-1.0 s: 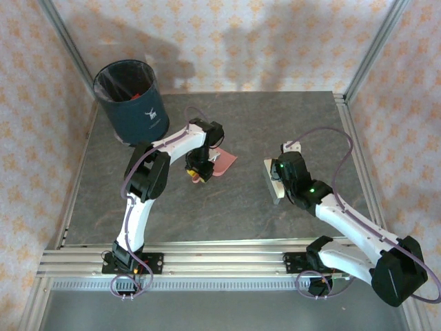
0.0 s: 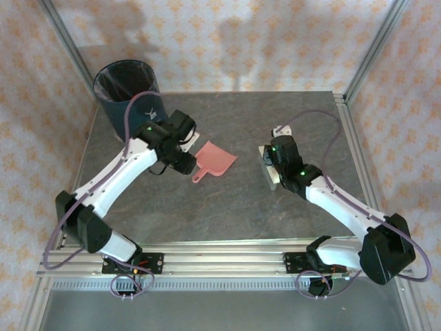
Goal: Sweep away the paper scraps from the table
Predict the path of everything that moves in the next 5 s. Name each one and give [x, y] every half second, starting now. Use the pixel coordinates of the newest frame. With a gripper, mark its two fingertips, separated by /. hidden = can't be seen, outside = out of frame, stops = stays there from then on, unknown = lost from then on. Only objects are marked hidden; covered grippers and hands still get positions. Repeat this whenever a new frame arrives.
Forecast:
wooden hand brush: [270, 165] [267, 148] [262, 136] [253, 132] [236, 140] [225, 148] [224, 151] [225, 152] [225, 155] stops
robot's left gripper: [177, 161]/[188, 167] [165, 162]/[179, 166] [164, 162]/[178, 165] [165, 164]/[179, 166] [165, 165]/[179, 168] [166, 167]/[180, 169] [166, 169]/[180, 172] stops
robot's right gripper: [270, 146]/[275, 146] [264, 130]/[269, 129] [257, 120]/[261, 119] [248, 118]/[252, 117] [228, 127]/[232, 124] [219, 135]/[223, 132] [214, 142]/[217, 140] [210, 150]/[216, 145] [209, 162]/[218, 154] [207, 169]/[217, 160] [208, 177]/[221, 165]

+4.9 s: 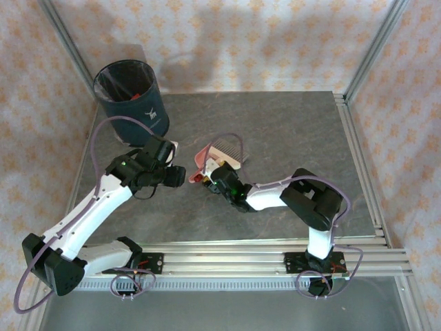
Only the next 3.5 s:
robot's left gripper: [166, 172]/[180, 175] [164, 169]/[179, 171] [150, 160]/[165, 161] [131, 159]/[146, 159] [128, 155]/[145, 154] [129, 155]/[146, 153] [135, 151]/[152, 149] [135, 154]/[157, 153]
robot's right gripper: [208, 177]/[220, 165] [214, 176]/[228, 165] [236, 170]/[253, 163] [271, 157]/[290, 157] [304, 151]/[325, 157] [311, 160]/[332, 167] [310, 155]/[331, 163] [303, 154]/[324, 161]

